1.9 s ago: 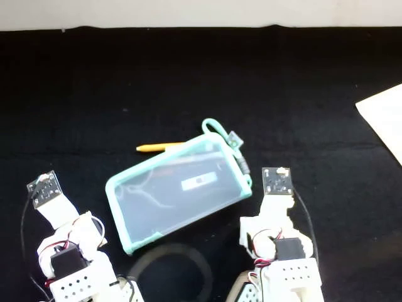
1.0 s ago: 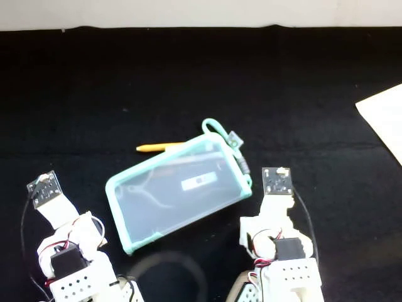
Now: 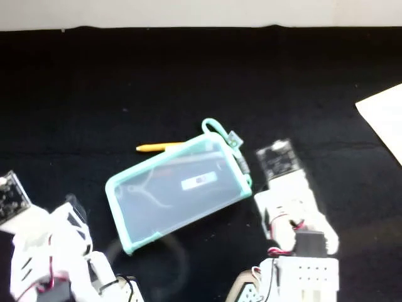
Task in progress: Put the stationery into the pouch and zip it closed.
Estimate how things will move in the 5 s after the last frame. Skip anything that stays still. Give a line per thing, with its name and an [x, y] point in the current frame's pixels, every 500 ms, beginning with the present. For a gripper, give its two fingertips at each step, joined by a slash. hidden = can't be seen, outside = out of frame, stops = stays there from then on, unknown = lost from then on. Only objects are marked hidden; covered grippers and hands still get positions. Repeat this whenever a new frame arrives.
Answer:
translucent mint zipper pouch: [179, 190] [179, 190] [179, 190] [179, 190] [178, 191] [178, 192] [177, 192] [175, 195] [150, 163] [163, 180] [158, 189]
left gripper: [66, 199]/[72, 195] [63, 191]/[70, 187] [76, 198]/[83, 196] [93, 206]/[100, 206] [93, 208]/[101, 208] [94, 208]/[101, 208] [94, 208]/[101, 208] [94, 208]/[101, 208] [108, 198]/[119, 198] [93, 165]/[117, 161] [77, 182]/[113, 176]
right gripper: [272, 203]/[280, 201] [289, 187]/[300, 185] [223, 141]/[242, 133] [215, 134]/[232, 127] [213, 134]/[226, 128] [212, 132]/[221, 127] [219, 120]/[225, 117] [231, 99]/[237, 97] [220, 53]/[228, 46] [214, 78]/[222, 66] [182, 89]/[189, 73]

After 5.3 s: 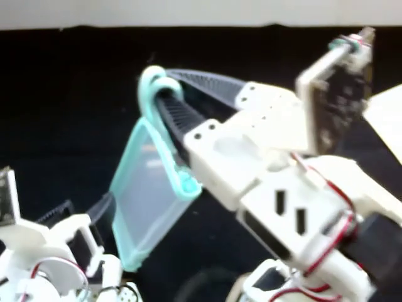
translucent mint zipper pouch: [151, 191] [142, 195] [118, 201] [104, 205] [125, 185] [122, 186] [111, 194] [106, 195] [108, 186] [122, 165] [126, 177]
left gripper: [69, 201]/[111, 193] [69, 204]/[109, 192] [61, 205]/[103, 192] [63, 205]/[104, 192] [64, 205]/[105, 192] [67, 203]/[107, 190] [76, 198]/[113, 183] [80, 194]/[105, 183] [76, 191]/[86, 189] [70, 180]/[77, 182] [74, 180]/[82, 182]
right gripper: [158, 90]/[165, 72] [79, 71]/[83, 55] [34, 72]/[38, 56] [33, 73]/[37, 56] [59, 53]/[64, 37] [50, 62]/[54, 44] [52, 70]/[56, 49] [66, 63]/[71, 42] [104, 47]/[111, 28] [224, 13]/[235, 2] [259, 23]/[270, 15]

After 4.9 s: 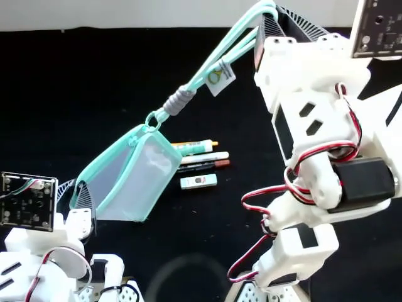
translucent mint zipper pouch: [127, 177] [124, 175] [122, 174] [120, 173] [112, 173] [106, 173] stops
orange pen: [177, 146] [177, 146] [177, 146] [177, 146] [177, 146] [177, 146] [177, 144] [178, 141] [183, 132] [190, 121] [170, 82]
green and white glue stick: [188, 149] [188, 149] [188, 149] [188, 149] [188, 149] [188, 149] [188, 147] [187, 145] [192, 135] [198, 123] [177, 84]
pale pink pen: [188, 160] [188, 160] [188, 160] [188, 160] [188, 160] [188, 160] [187, 158] [187, 155] [192, 144] [199, 132] [173, 93]
left gripper: [75, 180]/[82, 182] [72, 181]/[80, 182] [70, 181]/[77, 183] [68, 182]/[75, 183] [66, 177]/[73, 177] [64, 171]/[70, 170] stops
right gripper: [265, 14]/[275, 6] [234, 60]/[248, 52] [202, 106]/[220, 98] [186, 138]/[209, 130] [222, 134]/[249, 128] [227, 149]/[250, 138] [209, 158]/[221, 141] [187, 159]/[187, 139] [189, 149]/[191, 131] [198, 136]/[205, 123] [172, 99]/[181, 87]

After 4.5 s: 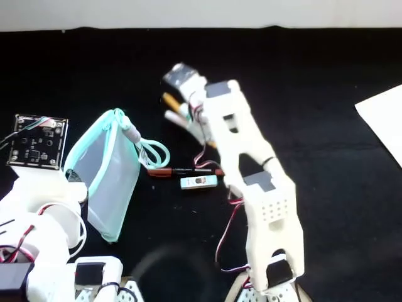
orange pen: [190, 121] [170, 82] [154, 50] [142, 47] [91, 69] [73, 79] [63, 70] [74, 70] [141, 104] [117, 122] [93, 96]
green and white glue stick: [198, 123] [177, 84] [161, 50] [153, 47] [109, 80] [90, 89] [77, 81] [89, 75] [167, 118] [142, 145] [117, 108]
pale pink pen: [199, 132] [173, 93] [152, 61] [140, 60] [92, 89] [76, 99] [68, 94] [77, 90] [147, 131] [132, 156] [102, 117]
left gripper: [64, 171]/[70, 170] [64, 171]/[70, 170] [64, 171]/[70, 170] [64, 171]/[70, 170] [64, 171]/[70, 170] [64, 171]/[70, 170] [64, 171]/[70, 170] [64, 171]/[70, 170] [64, 172]/[70, 171] [64, 176]/[70, 177] [66, 177]/[72, 178]
right gripper: [198, 136]/[205, 123] [172, 99]/[181, 87] [148, 66]/[161, 57] [129, 63]/[147, 55] [80, 96]/[107, 84] [66, 107]/[90, 94] [59, 100]/[78, 89] [62, 92]/[86, 81] [127, 131]/[159, 115] [123, 160]/[143, 145] [84, 115]/[112, 99]

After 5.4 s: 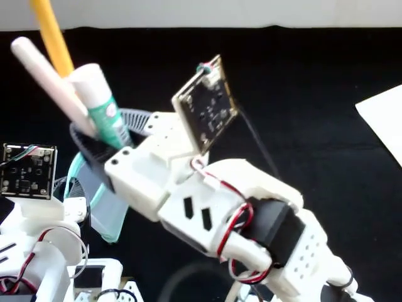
orange pen: [80, 104] [62, 115] [65, 125] [85, 135] [92, 137] [103, 142] [115, 163] [120, 176] stops
green and white glue stick: [107, 116] [86, 135] [89, 144] [102, 146] [104, 141] [105, 128] [119, 110] [148, 92] [160, 99] [178, 109] [203, 170]
pale pink pen: [90, 126] [77, 148] [78, 154] [100, 165] [101, 158] [98, 137] [123, 151] [171, 170] [186, 168] stops
black marker with brown caps: hidden [188, 172] [188, 172] [188, 172] [188, 172] hidden hidden hidden [190, 162] stops
right gripper: [72, 125]/[100, 109] [64, 147]/[87, 133] [67, 155]/[90, 141] [71, 153]/[101, 128] [73, 146]/[102, 125] [73, 126]/[101, 114] [90, 105]/[116, 99] [123, 86]/[147, 85] [137, 97]/[159, 95] [158, 113]/[179, 109] [194, 176]/[210, 169]

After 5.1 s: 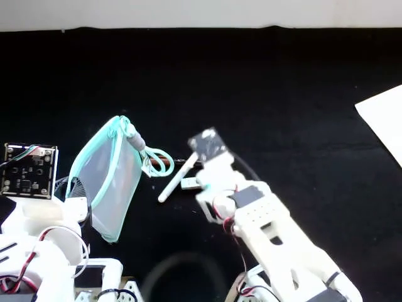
green and white glue stick: [209, 185] hidden hidden hidden [148, 87] [93, 126] [81, 136] hidden hidden [109, 214] [109, 214]
right gripper: [202, 191]/[217, 183] [212, 216]/[226, 207] [214, 191]/[229, 182] [194, 132]/[214, 125] [130, 90]/[155, 82] [76, 133]/[100, 119] [66, 144]/[90, 126] [66, 148]/[96, 121] [145, 114]/[173, 110] [198, 105]/[223, 117] [184, 146]/[206, 156]

